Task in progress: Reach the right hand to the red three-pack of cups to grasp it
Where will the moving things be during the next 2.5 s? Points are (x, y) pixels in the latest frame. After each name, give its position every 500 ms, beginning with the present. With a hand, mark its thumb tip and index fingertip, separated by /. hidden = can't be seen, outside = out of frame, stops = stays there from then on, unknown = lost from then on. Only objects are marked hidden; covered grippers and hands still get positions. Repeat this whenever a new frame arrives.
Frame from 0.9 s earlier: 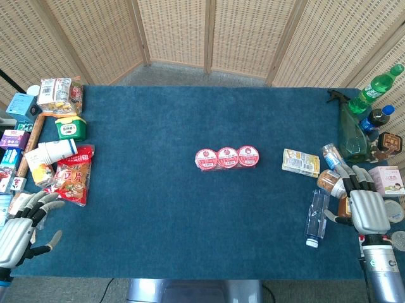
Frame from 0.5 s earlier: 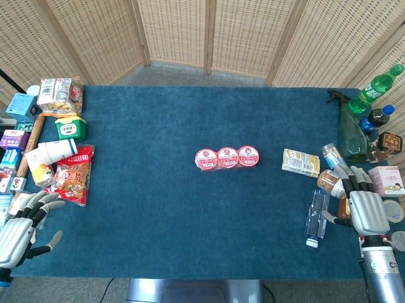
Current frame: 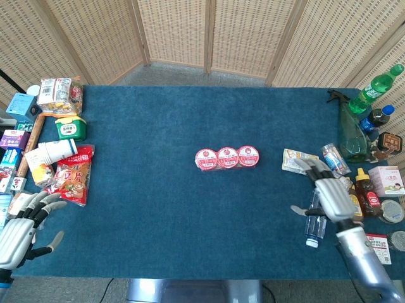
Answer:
left robot hand: (63, 232)/(66, 203) (57, 233)/(61, 205) (54, 232)/(57, 204) (53, 232)/(55, 203) (55, 232)/(58, 204) (58, 233)/(61, 205)
right robot hand: (292, 207)/(295, 160) (248, 191)/(242, 146) (231, 178)/(224, 138) (229, 174)/(222, 137) (231, 173)/(228, 142) (232, 172)/(232, 146)

